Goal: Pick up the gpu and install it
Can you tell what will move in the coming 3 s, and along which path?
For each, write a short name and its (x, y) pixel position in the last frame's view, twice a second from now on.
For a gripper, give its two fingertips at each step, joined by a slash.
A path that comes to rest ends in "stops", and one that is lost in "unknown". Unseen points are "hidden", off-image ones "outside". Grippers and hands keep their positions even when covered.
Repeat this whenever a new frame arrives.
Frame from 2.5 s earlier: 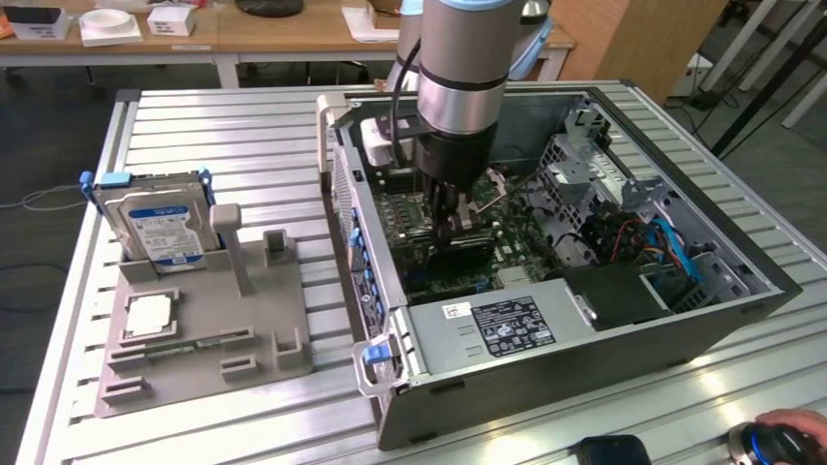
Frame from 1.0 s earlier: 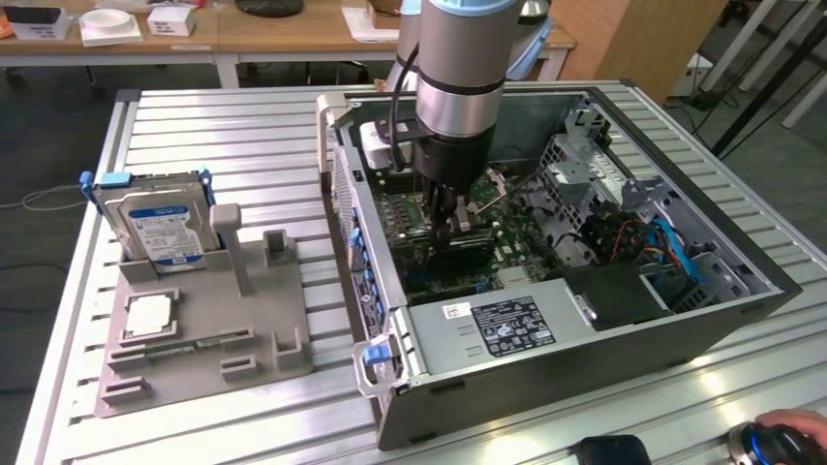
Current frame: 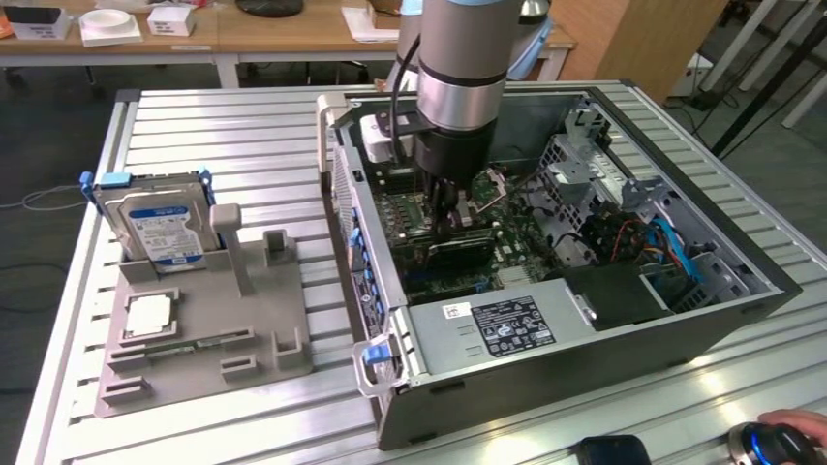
gripper: (439, 242)/(439, 242) (440, 237)/(440, 237) (442, 229)/(442, 229) (444, 222)/(444, 222) (445, 215)/(445, 215) (447, 209)/(447, 209) (448, 203)/(448, 203)

